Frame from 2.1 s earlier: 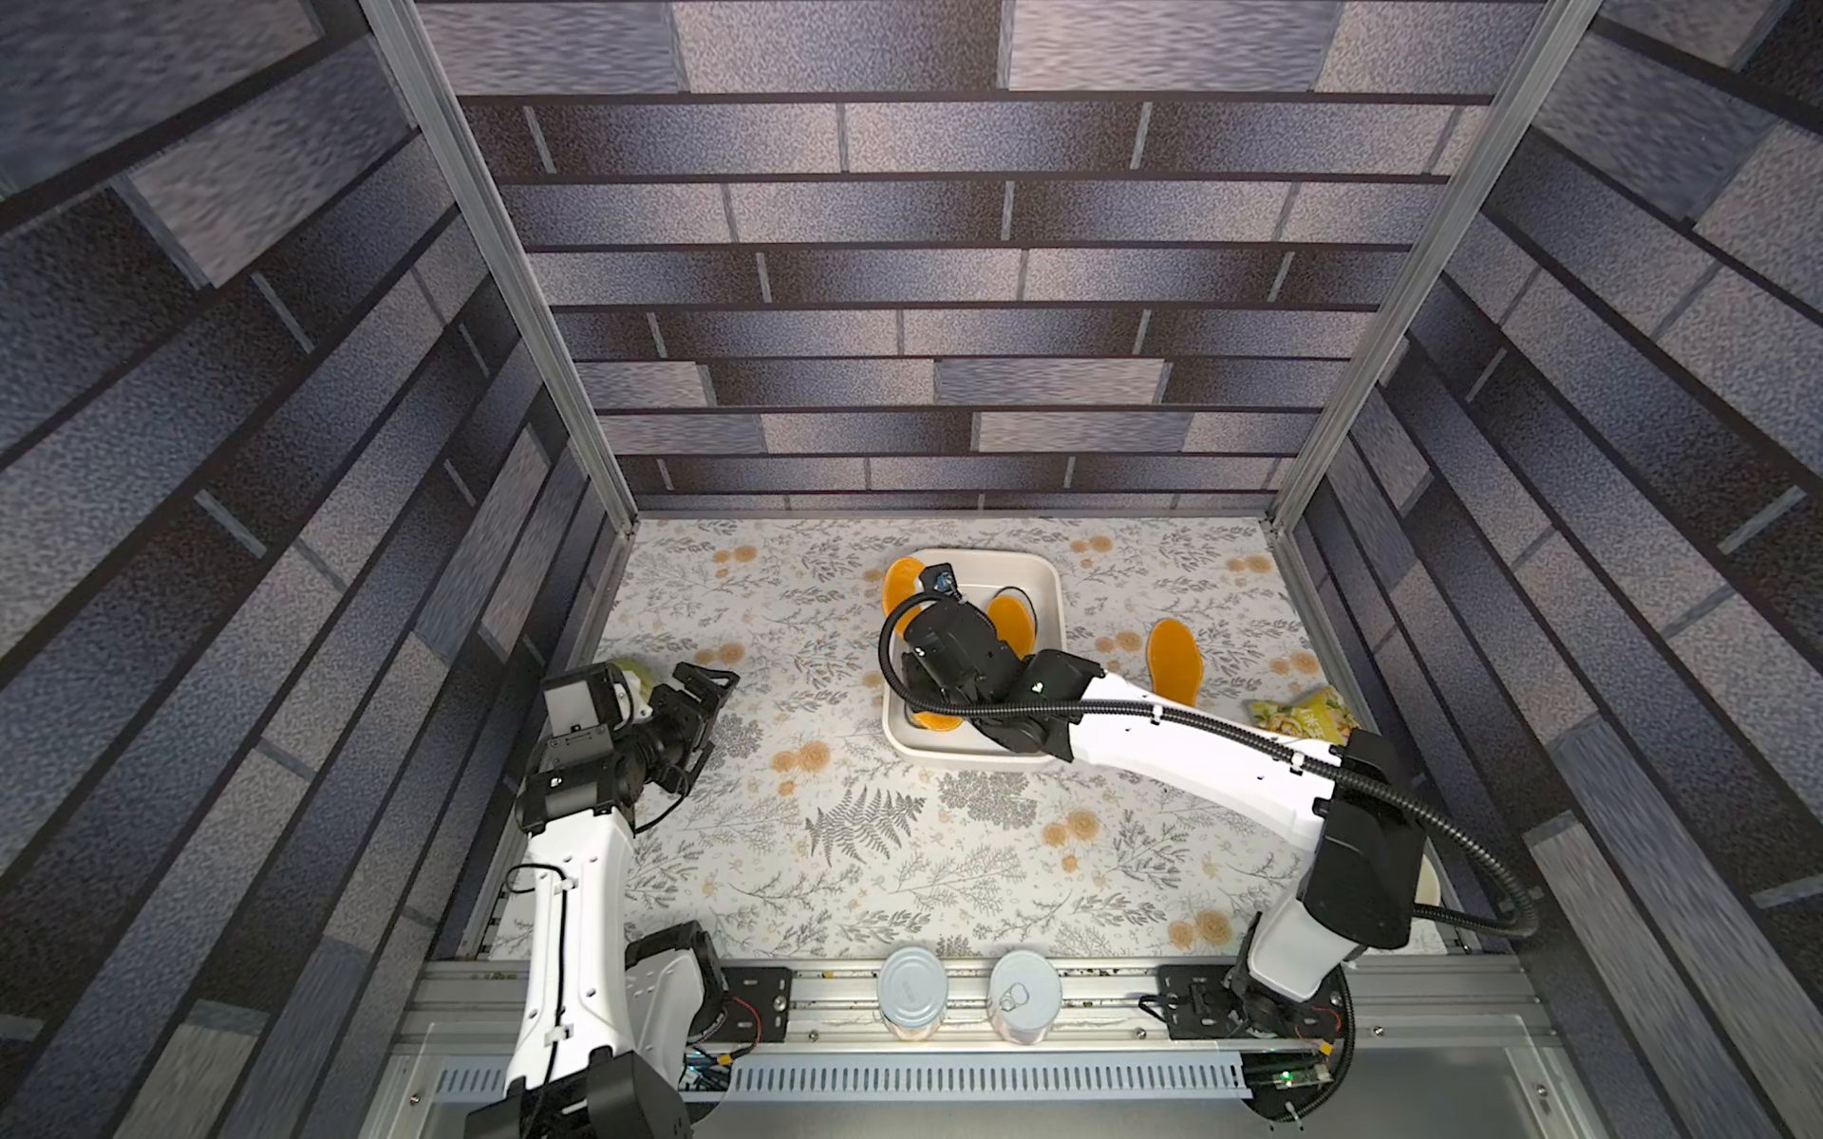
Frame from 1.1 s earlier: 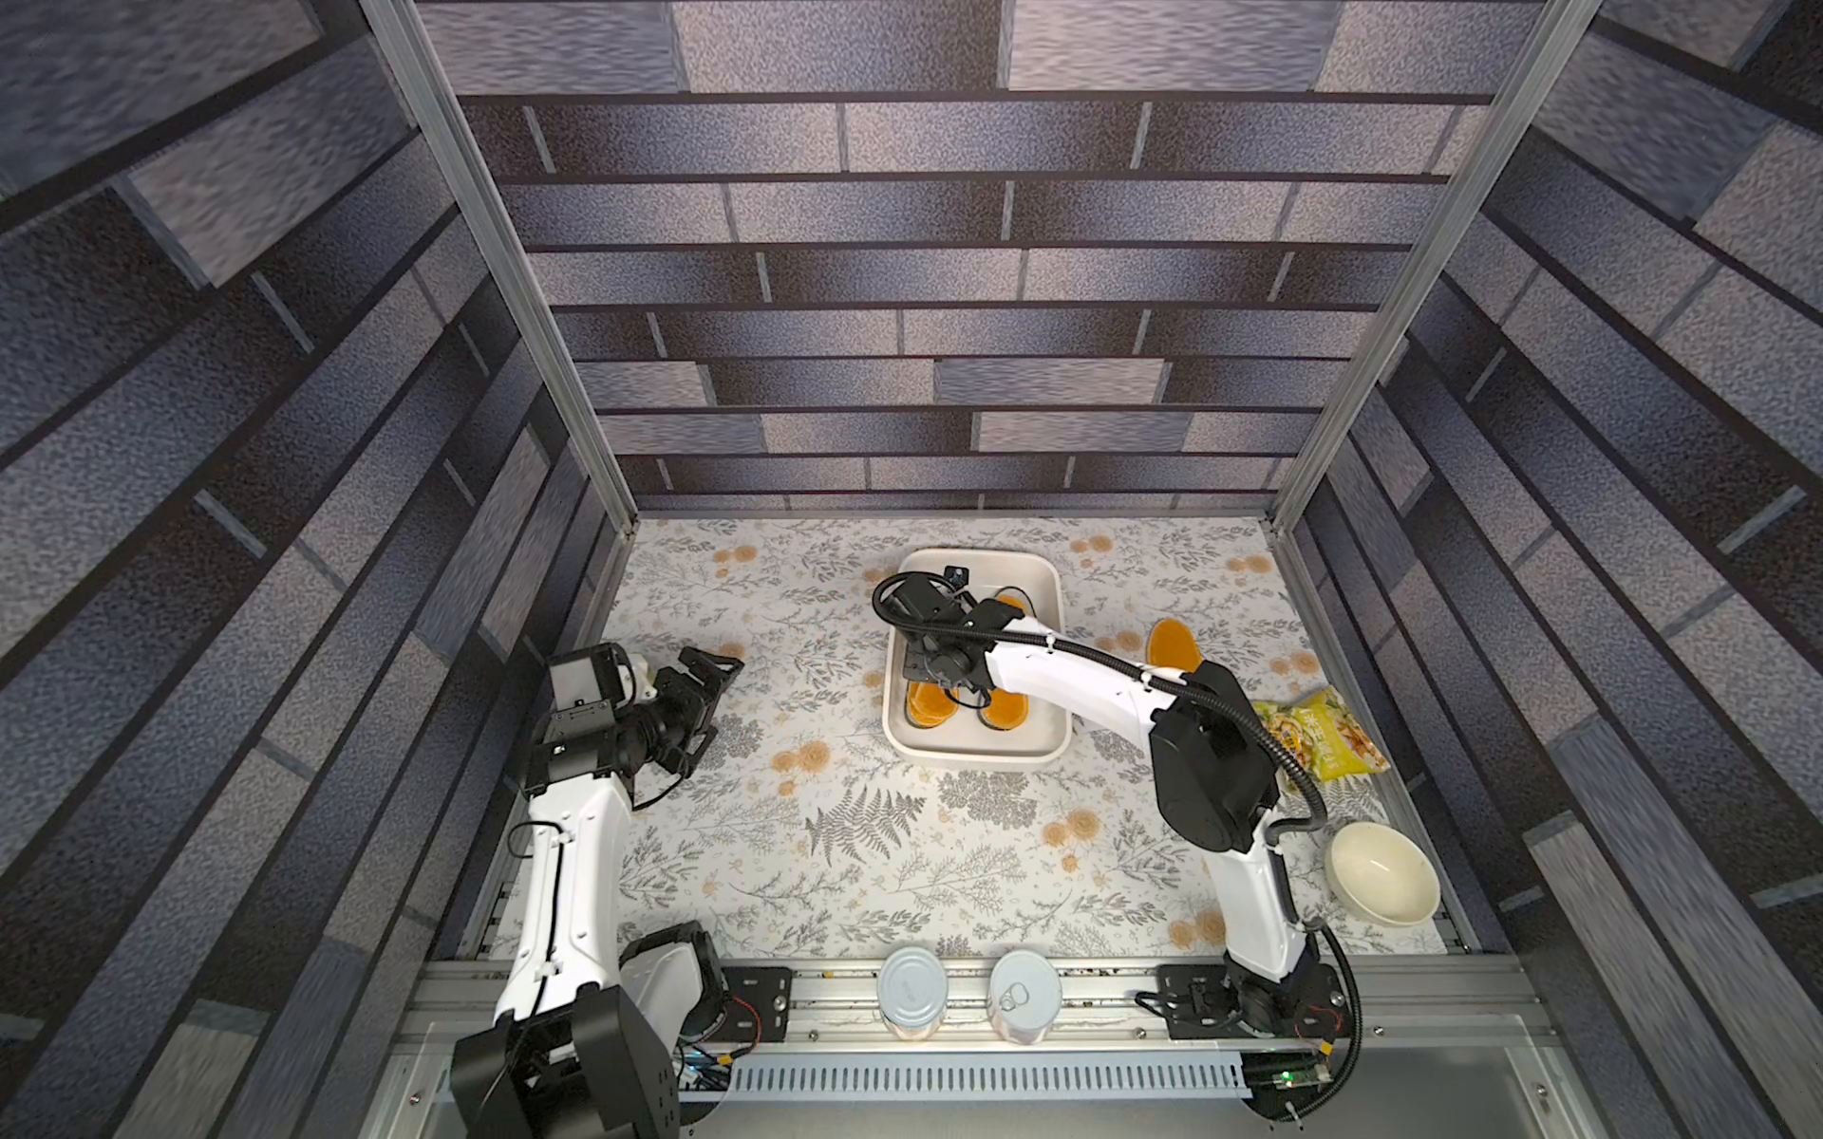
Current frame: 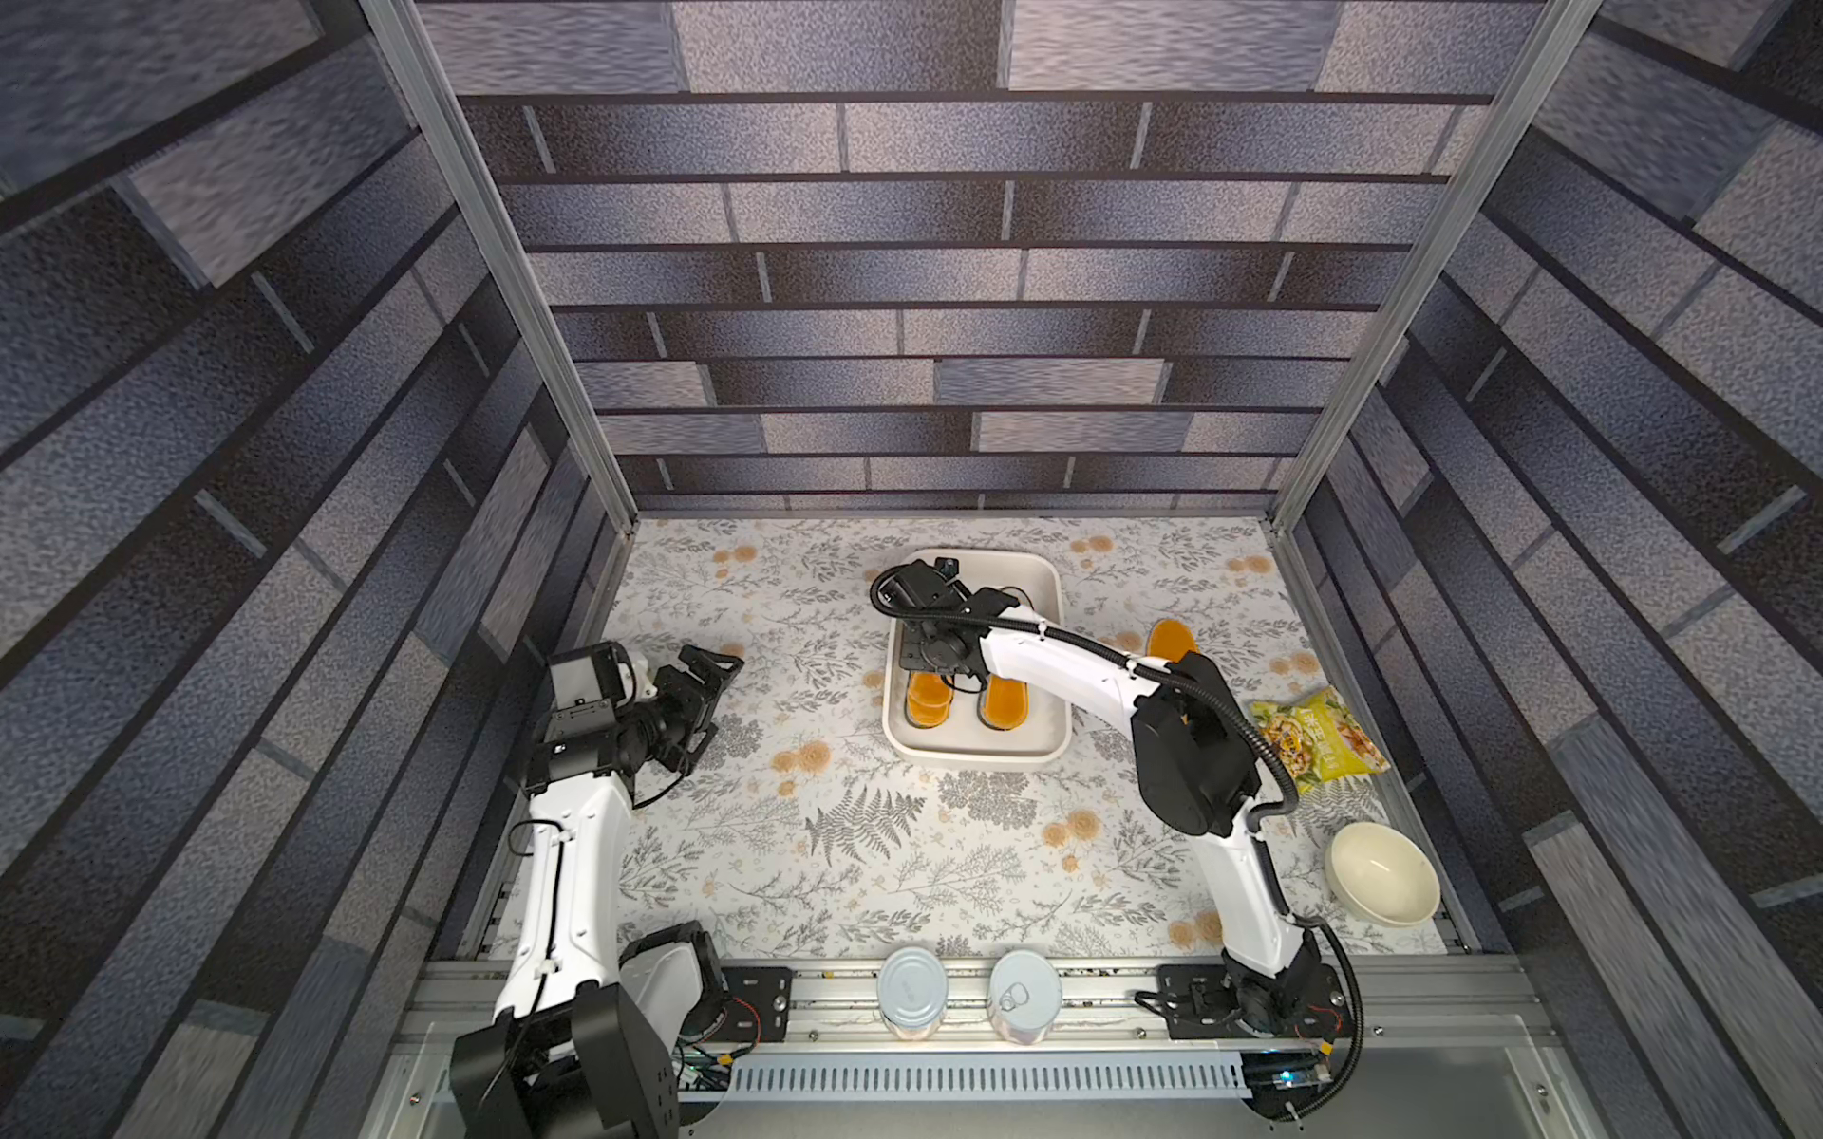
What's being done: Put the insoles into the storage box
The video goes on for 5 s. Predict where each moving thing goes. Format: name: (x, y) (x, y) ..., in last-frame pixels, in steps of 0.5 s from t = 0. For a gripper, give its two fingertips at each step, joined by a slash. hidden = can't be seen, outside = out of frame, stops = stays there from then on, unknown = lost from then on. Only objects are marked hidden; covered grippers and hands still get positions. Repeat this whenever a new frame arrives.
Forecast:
robot's left gripper: (716, 724)/(742, 662) (716, 724)/(742, 662) (716, 724)/(742, 662) (717, 724)/(742, 662) (717, 724)/(742, 663) (717, 724)/(742, 663) (717, 724)/(742, 663) (718, 724)/(744, 663) (720, 724)/(746, 663) (729, 725)/(757, 665) (789, 690)/(822, 641)
robot's right gripper: (930, 647)/(935, 648) (930, 644)/(934, 645) (928, 643)/(935, 644) (928, 648)/(938, 648) (926, 647)/(937, 649) (926, 649)/(939, 650) (923, 651)/(945, 653) (921, 654)/(953, 657) (915, 645)/(960, 649) (960, 607)/(1019, 614) (1120, 650)/(1184, 676)

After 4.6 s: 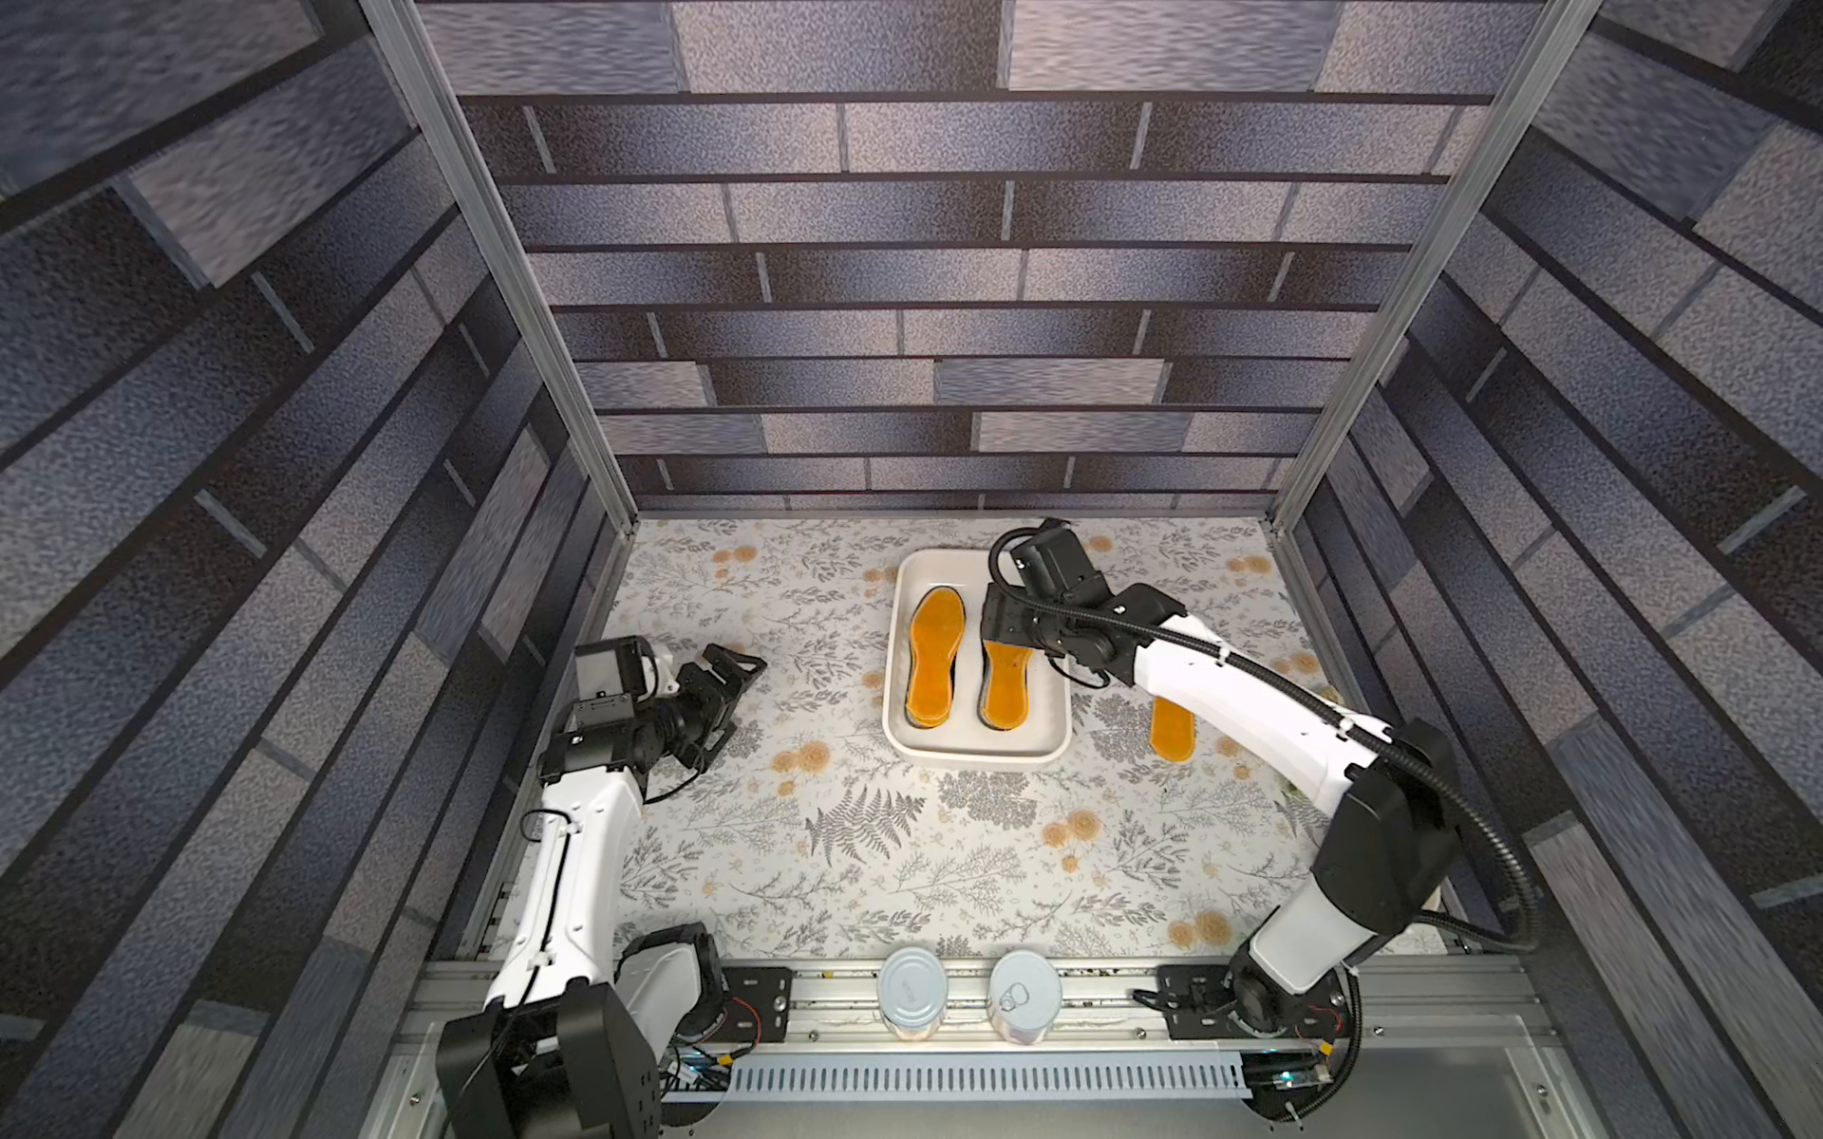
orange insole: (1174, 686) (1174, 686) (1174, 686) (1174, 686) (1174, 686) (1172, 686) (1169, 684) (1167, 680) (1165, 674) (1163, 669) (1148, 641)
robot's left gripper: (736, 723)/(765, 664) (808, 679)/(841, 633) (874, 658)/(907, 621) (880, 657)/(911, 620) (882, 659)/(914, 620) (881, 661)/(914, 621) (881, 661)/(914, 622) (881, 661)/(914, 622) (882, 663)/(914, 623) (881, 662)/(914, 623) (897, 649)/(935, 614)
robot's right gripper: (988, 607)/(1047, 617) (1141, 674)/(1206, 704) (1156, 716)/(1221, 745) (1148, 678)/(1204, 701) (1154, 684)/(1207, 704) (1150, 691)/(1199, 708) (1157, 695)/(1193, 707) (1162, 696)/(1188, 704) (1162, 690)/(1183, 697) (1160, 688)/(1178, 694) (1153, 648)/(1170, 654)

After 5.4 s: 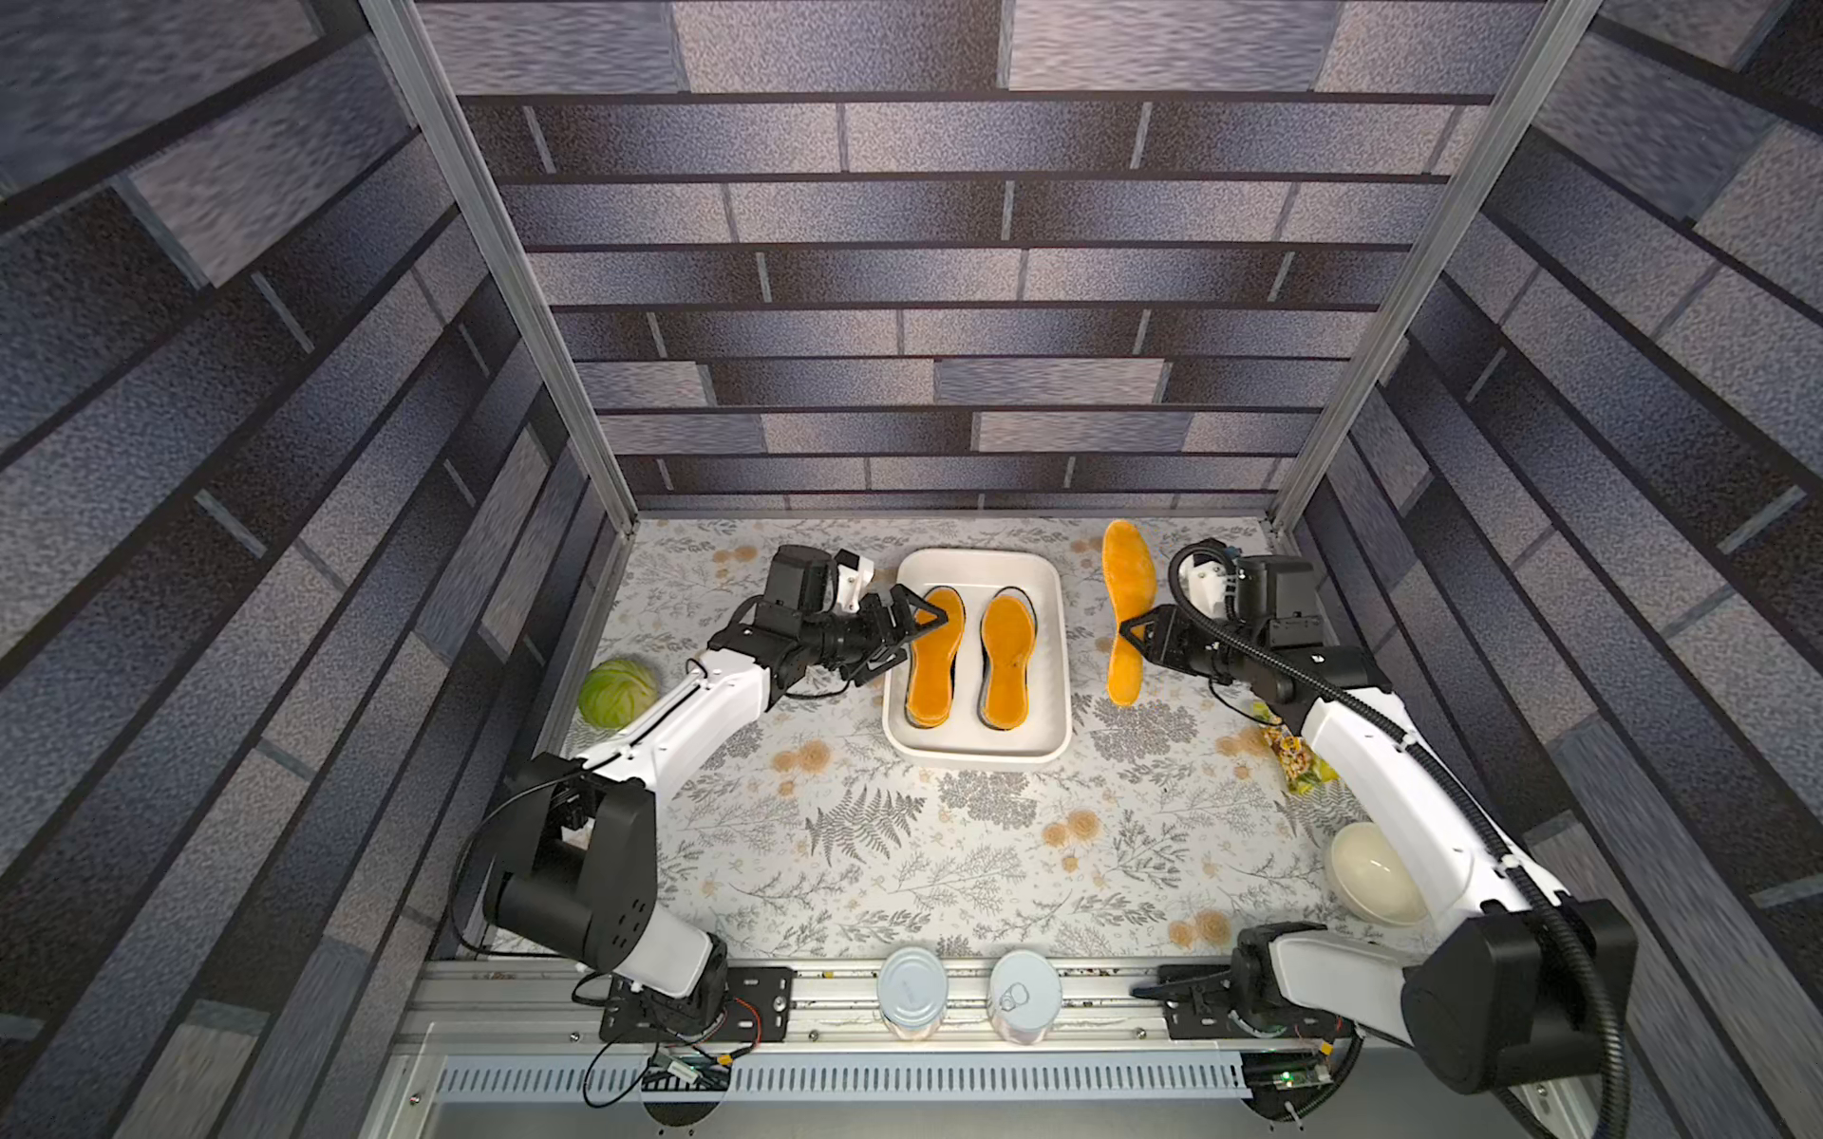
orange insole: (1128, 607) (1028, 609) (1019, 627) (1010, 645) stops
robot's left gripper: (906, 652)/(945, 617) (879, 644)/(916, 608) (864, 657)/(902, 619) (857, 661)/(894, 621) (853, 659)/(890, 620) (853, 659)/(890, 620) (853, 659)/(890, 620) (852, 659)/(888, 620) (851, 659)/(887, 620) (849, 659)/(886, 620) (826, 656)/(860, 616)
robot's right gripper: (1120, 628)/(1134, 633) (1029, 625)/(1044, 628) (1012, 643)/(1030, 647) (1004, 649)/(1022, 654) (1000, 657)/(1022, 663) (993, 665)/(1029, 673) (985, 626)/(1030, 637) (965, 641)/(1006, 652) (964, 658)/(1004, 669) (957, 636)/(998, 646) (913, 619)/(941, 634)

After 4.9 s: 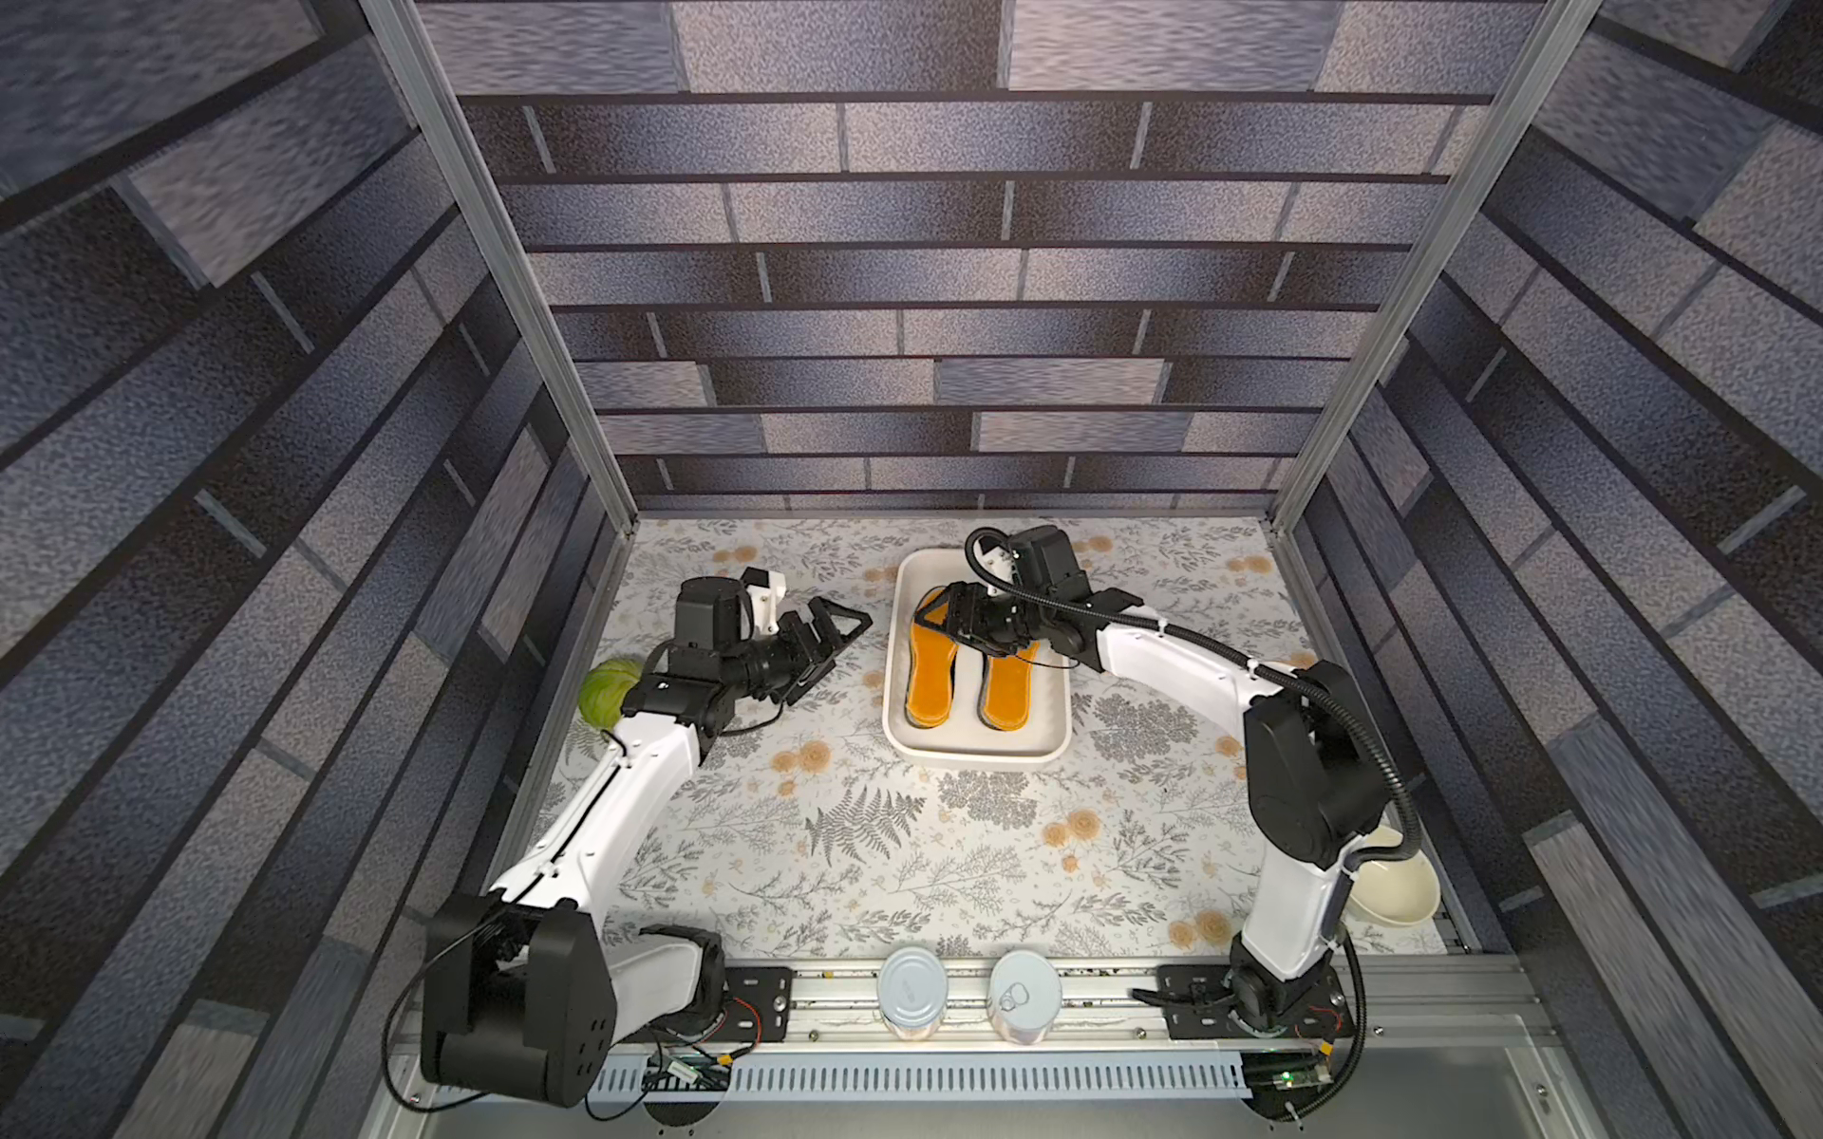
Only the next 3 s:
robot's left gripper: (834, 660)/(868, 620) (823, 660)/(855, 618) (813, 661)/(848, 619) (745, 634)/(800, 604) (675, 681)/(743, 657) (648, 699)/(715, 674) (658, 690)/(723, 669)
robot's right gripper: (918, 617)/(948, 631) (907, 644)/(936, 659) (906, 645)/(936, 660) (1004, 584)/(1050, 585) (1144, 662)/(1209, 663) (1154, 673)/(1218, 675) (1169, 650)/(1241, 660)

